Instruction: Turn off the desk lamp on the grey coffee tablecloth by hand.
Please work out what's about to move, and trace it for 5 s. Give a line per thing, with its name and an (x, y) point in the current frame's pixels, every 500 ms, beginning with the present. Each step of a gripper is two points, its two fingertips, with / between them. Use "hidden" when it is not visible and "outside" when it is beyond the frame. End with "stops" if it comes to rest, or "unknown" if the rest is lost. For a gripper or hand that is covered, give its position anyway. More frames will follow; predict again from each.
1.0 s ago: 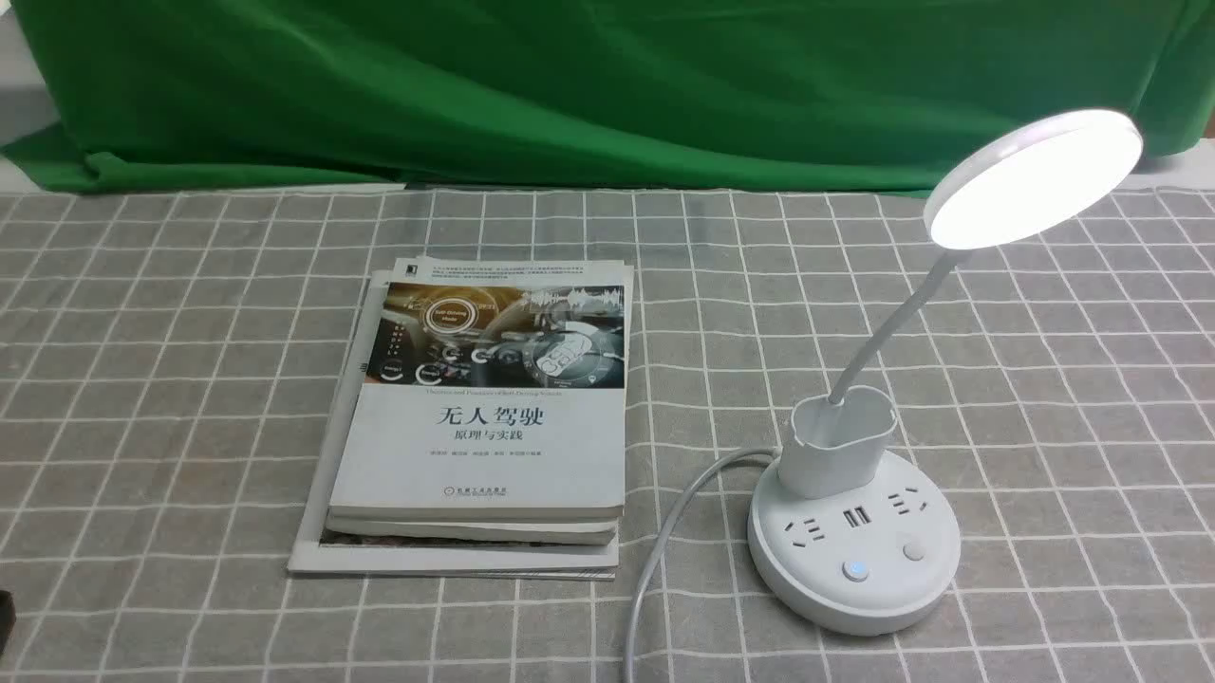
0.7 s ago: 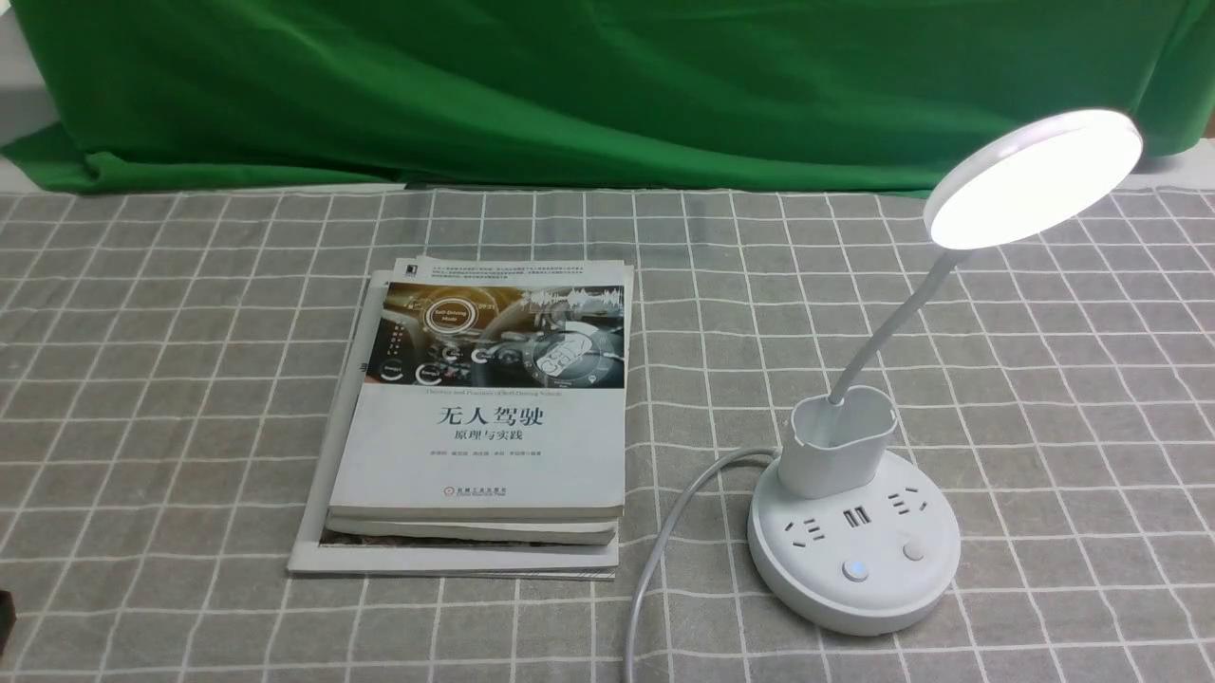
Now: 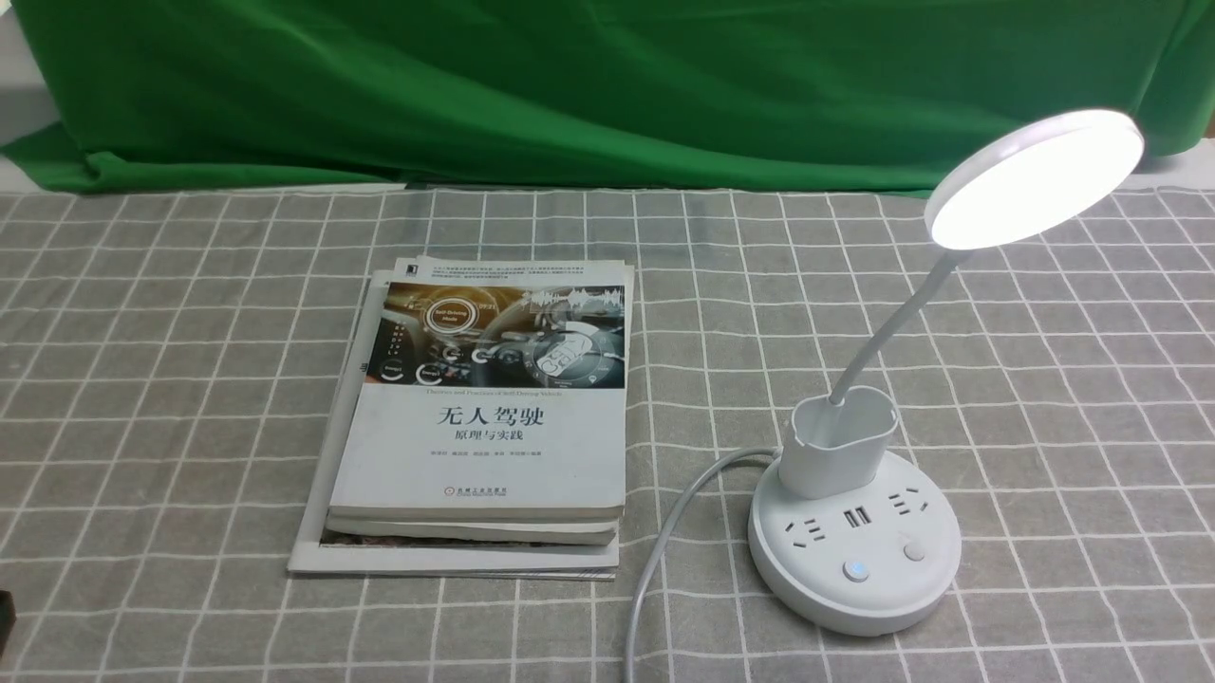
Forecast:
robot's right gripper: outside outside (1112, 504)/(1122, 504) (942, 533)/(950, 531) (917, 528)/(925, 527) (921, 518)/(929, 518) (925, 522)/(933, 522) (1013, 541)/(1023, 538) outside outside outside

